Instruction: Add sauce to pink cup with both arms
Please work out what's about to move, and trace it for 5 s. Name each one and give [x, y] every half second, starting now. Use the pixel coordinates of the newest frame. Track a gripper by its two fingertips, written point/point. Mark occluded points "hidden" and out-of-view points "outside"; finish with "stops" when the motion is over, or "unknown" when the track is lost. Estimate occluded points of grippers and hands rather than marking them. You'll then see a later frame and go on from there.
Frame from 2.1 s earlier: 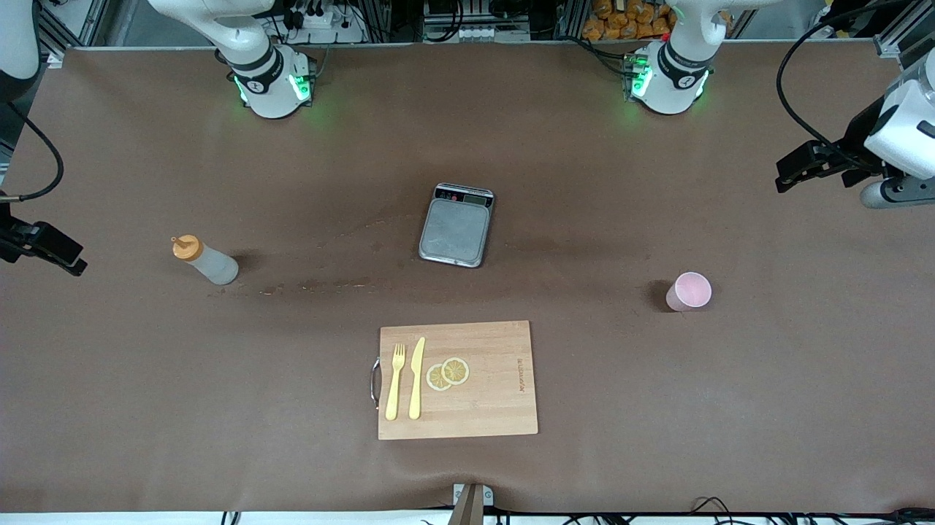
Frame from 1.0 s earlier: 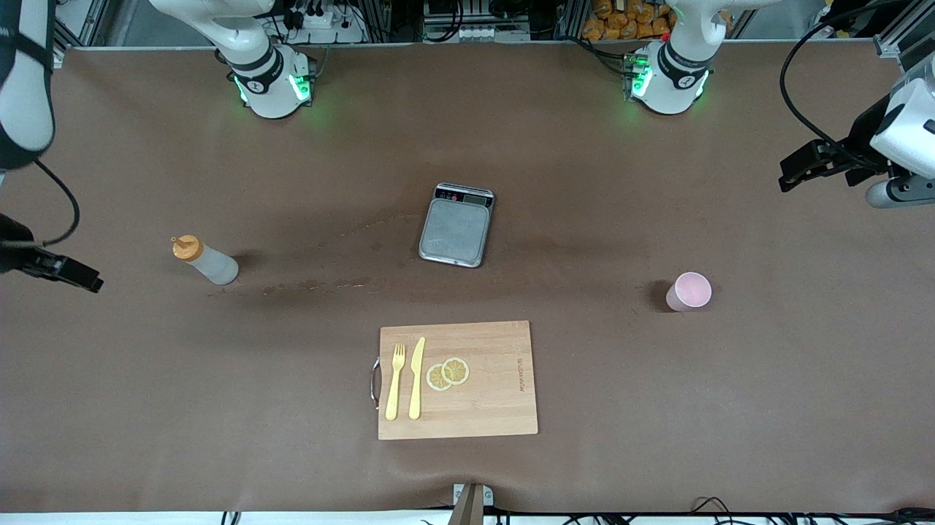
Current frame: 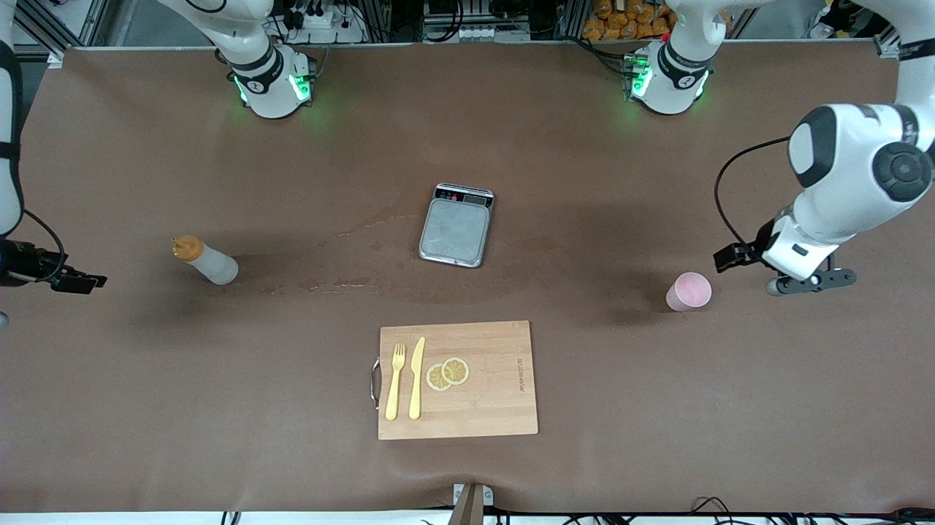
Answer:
pink cup: [690, 292] [690, 292] [690, 292] [690, 292] [625, 275] [559, 257] [511, 245] [473, 235] [450, 228] stops
robot's left gripper: [720, 269]/[763, 262] [703, 280]/[743, 274] [696, 289]/[733, 282] [698, 288]/[714, 285] [693, 291]/[694, 291] [590, 264]/[591, 264] [497, 220]/[498, 219] [470, 219]/[471, 218] [464, 219]/[466, 219] [450, 230]/[478, 221] [496, 256]/[536, 236]
robot's right gripper: [66, 260]/[102, 281] [89, 255]/[108, 281] [144, 243]/[144, 276] [165, 247]/[165, 285] [190, 250]/[191, 286] [210, 251]/[216, 286] [218, 251]/[223, 277] [219, 253]/[223, 272] [216, 252]/[220, 269] [208, 254]/[214, 273] [215, 253]/[224, 272]

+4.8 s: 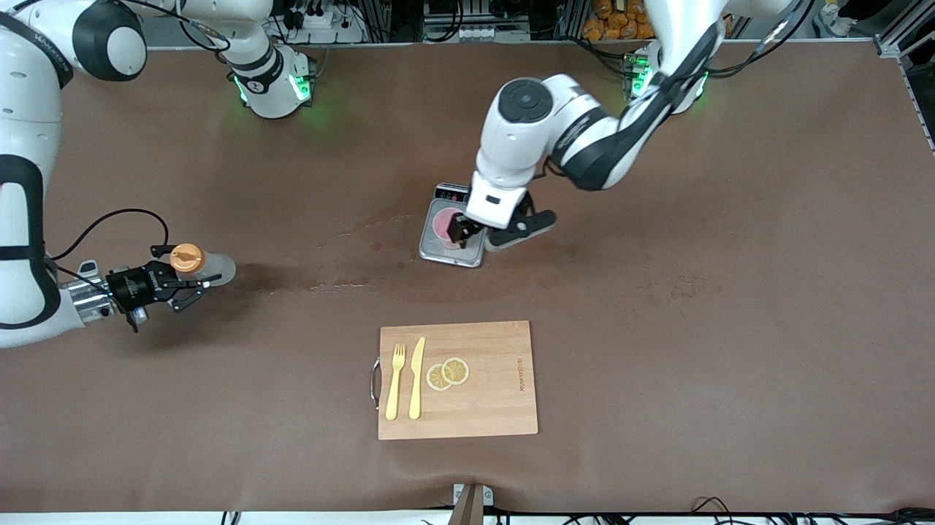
sauce bottle with orange cap: [203, 265] [224, 262] [251, 260] [302, 251] [347, 237] [368, 231] [370, 230] [372, 228] [381, 226] [376, 228] [351, 234]
robot's left gripper: [464, 244]/[502, 228] [576, 281]/[615, 256] [702, 271]/[750, 251] [770, 237]/[829, 226] [794, 218]/[854, 212] [783, 209]/[842, 206] stops
robot's right gripper: [213, 254]/[221, 273] [230, 251]/[239, 270] [252, 248]/[260, 268] [290, 238]/[297, 258] [327, 224]/[331, 244] [342, 218]/[344, 238] [339, 220]/[340, 241] [343, 219]/[343, 239] [348, 219]/[347, 237] [346, 221]/[345, 239] [329, 225]/[333, 244]

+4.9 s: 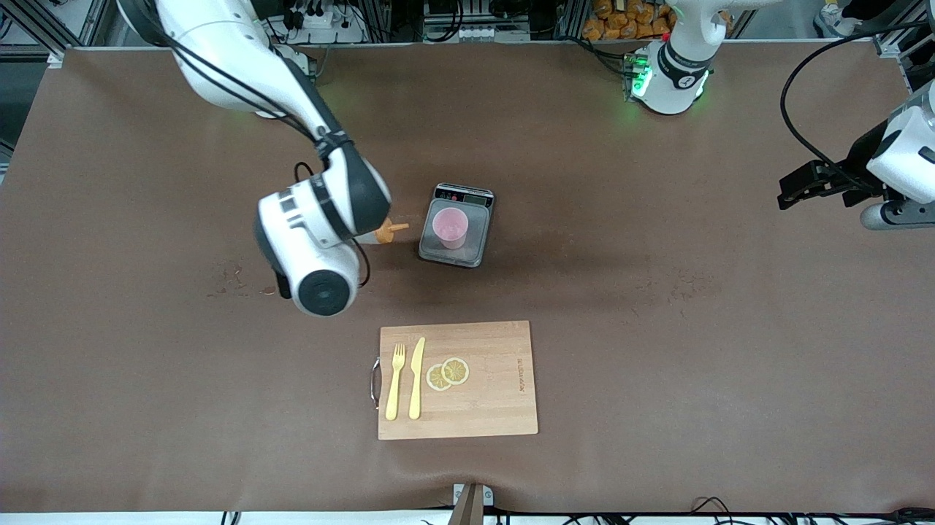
sauce bottle with orange cap: [364, 233] [301, 236] [245, 240] [189, 244] [184, 250] [191, 254] [196, 256] stops
robot's right gripper: [334, 225]/[337, 243] [280, 228]/[289, 246] [211, 231]/[223, 248] [188, 237]/[199, 253] [191, 244]/[200, 259] [202, 249]/[210, 263] [206, 250]/[214, 266] [198, 245]/[214, 276] [181, 247]/[197, 279] [132, 249]/[148, 283] [108, 247]/[130, 281]

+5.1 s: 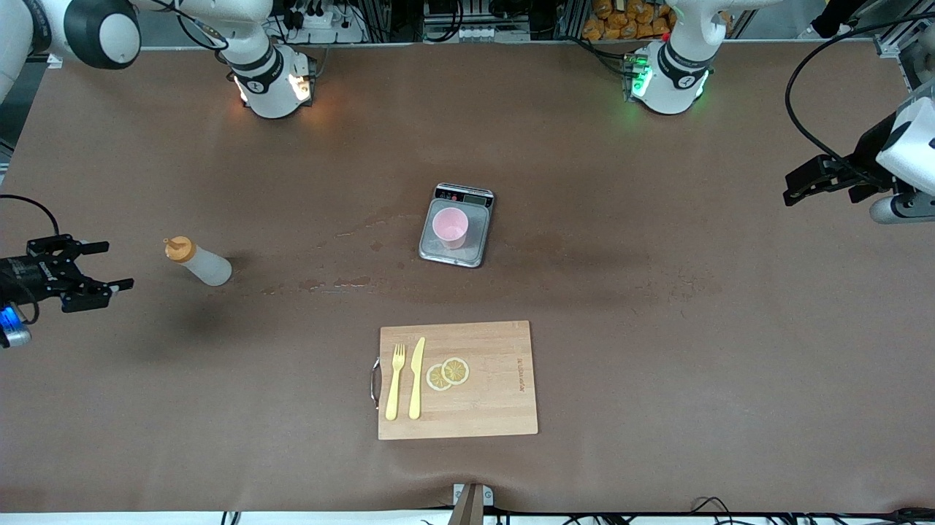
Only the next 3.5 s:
robot's right gripper: [110, 247]/[133, 281] [114, 247]/[145, 278] [128, 252]/[173, 271] [117, 244]/[163, 245] [71, 248]/[123, 248] [55, 257]/[111, 257] [39, 256]/[100, 258] [36, 256]/[97, 258]

